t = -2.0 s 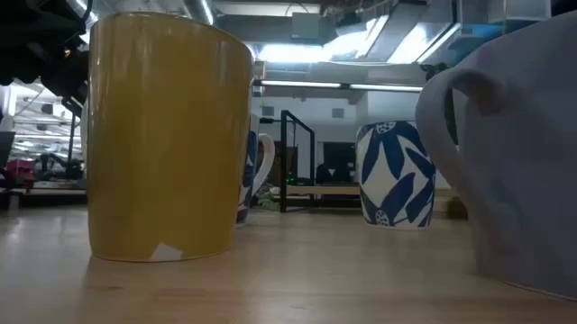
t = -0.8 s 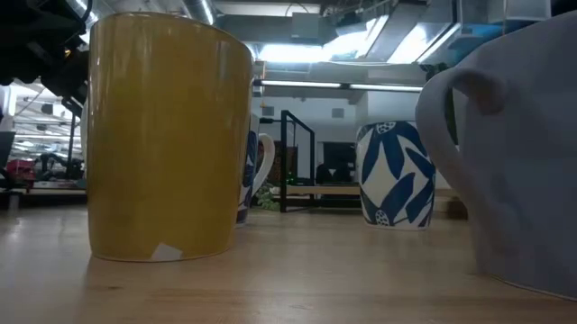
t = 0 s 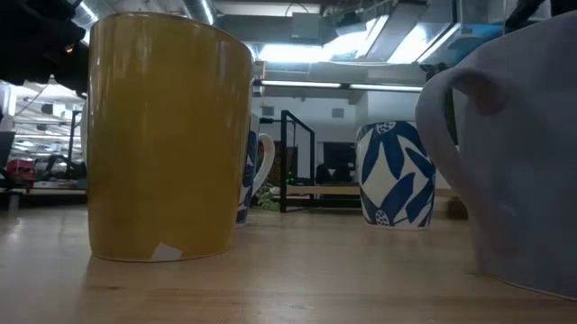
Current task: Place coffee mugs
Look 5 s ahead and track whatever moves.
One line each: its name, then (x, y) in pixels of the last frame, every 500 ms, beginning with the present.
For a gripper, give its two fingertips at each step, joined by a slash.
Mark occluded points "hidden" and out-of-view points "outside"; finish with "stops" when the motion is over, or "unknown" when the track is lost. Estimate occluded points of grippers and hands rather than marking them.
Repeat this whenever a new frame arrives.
white mug: hidden hidden hidden hidden (144, 18) hidden hidden hidden (541, 14) (394, 86) (358, 151)
robot's left gripper: (109, 51)/(85, 35) (110, 51)/(85, 35) (113, 42)/(90, 24) (138, 13)/outside outside outside outside outside outside outside outside
robot's right gripper: outside outside outside outside outside outside outside outside (571, 5)/(571, 5) (396, 77)/(396, 78) (370, 134)/(370, 134)

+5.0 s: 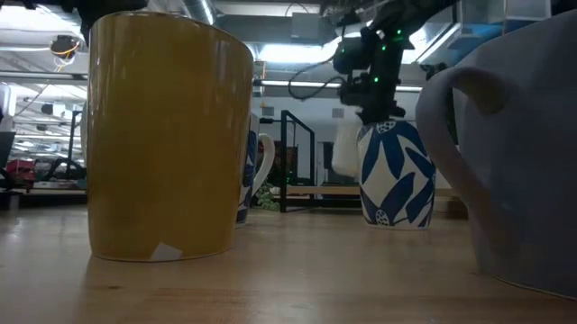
white mug: (358, 151) (355, 159) (353, 162) (352, 163) (350, 164) (341, 165) stops
blue leaf-patterned mug: (396, 175) (396, 175) (396, 175) (396, 175) (396, 175) (396, 175) (396, 175) (396, 175) (396, 175) (396, 175) (385, 152)
robot's left gripper: outside (146, 6)/outside (146, 8)/outside (146, 8)/outside (146, 11)/outside (146, 13)/outside (146, 15)/outside (146, 15)/outside (145, 24)/(143, 8) stops
robot's right gripper: (370, 134)/(370, 134) (369, 143)/(369, 143) (363, 140)/(367, 140) (364, 105)/(368, 104) (388, 129)/(388, 128) (360, 131)/(360, 131) (355, 125)/(355, 125) (398, 45)/(397, 46) (407, 58)/(387, 68) (421, 123)/(406, 124) (407, 112)/(405, 112)

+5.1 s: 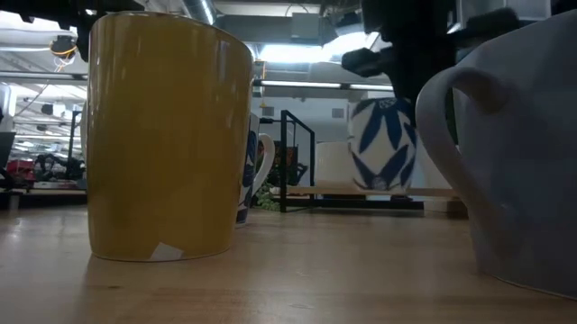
blue leaf-patterned mug: (382, 146) (343, 142) (326, 152) stops
lavender mug: (545, 157) (545, 157) (545, 157) (545, 157) (545, 157) (545, 157) (545, 157) (545, 157) (545, 157) (552, 159) (523, 142)
robot's left gripper: (145, 24)/(143, 8) (145, 27)/(144, 12) (145, 31)/(145, 17) (145, 31)/(145, 17) (145, 32)/(145, 19) (145, 36)/(145, 23) (145, 35)/(144, 21) (145, 33)/(144, 19) stops
robot's right gripper: (407, 107)/(406, 107) (369, 115)/(369, 115) (353, 129)/(353, 129) (353, 129)/(350, 128) (355, 129)/(339, 127) (350, 122)/(331, 118) (361, 81)/(347, 86) (416, 7)/(393, 29) (483, 8)/(448, 42) (530, 78)/(485, 102) (515, 125)/(513, 127)

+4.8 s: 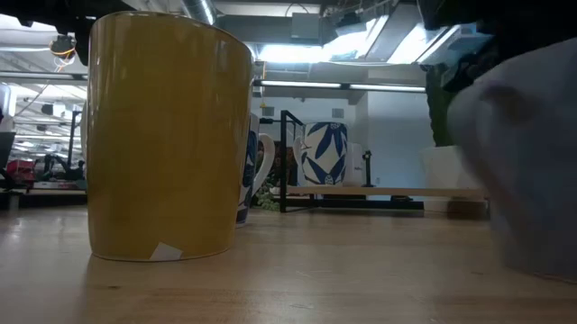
lavender mug: (561, 160) (466, 114) (424, 120) (409, 147) (405, 156) (402, 161) stops
robot's right gripper: (544, 117)/(523, 124) (440, 95)/(439, 96) (425, 89)/(425, 89) (422, 129)/(422, 129) (422, 130)/(422, 130) (417, 139)/(418, 139) (413, 139)/(421, 138) (388, 86)/(396, 87) (322, 37)/(323, 41) (233, 71)/(235, 74) (235, 111)/(236, 112)

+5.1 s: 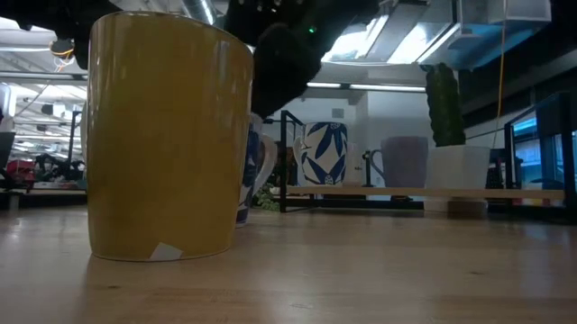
blue flower-patterned mug: (227, 169) (254, 163) (373, 119) (473, 113) (481, 136) (476, 152) (479, 157) (477, 157) stops
robot's right gripper: (233, 118)/(235, 119) (253, 135)/(253, 135) (349, 89)/(349, 90) (453, 74)/(453, 74) (473, 115)/(473, 115) (476, 126)/(476, 126) (477, 129)/(477, 129) (475, 129)/(475, 129) (458, 110)/(461, 109) (415, 54)/(416, 58) outside

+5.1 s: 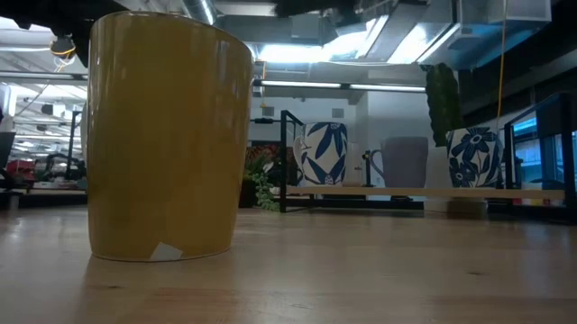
yellow mug: (166, 137) (166, 137) (166, 137) (230, 127) (291, 123) (341, 127) (391, 130) (406, 144) (400, 148) (392, 149) (394, 149)
robot's left gripper: (141, 32)/(136, 17) (138, 46)/(133, 32) (138, 48)/(133, 34) (138, 48)/(133, 34) (138, 48)/(133, 33) (138, 50)/(134, 35) (138, 53)/(134, 39) stops
robot's right gripper: outside (215, 32)/(228, 56) (208, 65)/(221, 89) (258, 111)/(259, 112) (347, 68)/(347, 69) (410, 62)/(410, 62) (404, 104)/(404, 104) (412, 120)/(412, 120) (408, 125)/(408, 125) (400, 130)/(401, 130) (401, 131)/(404, 132)

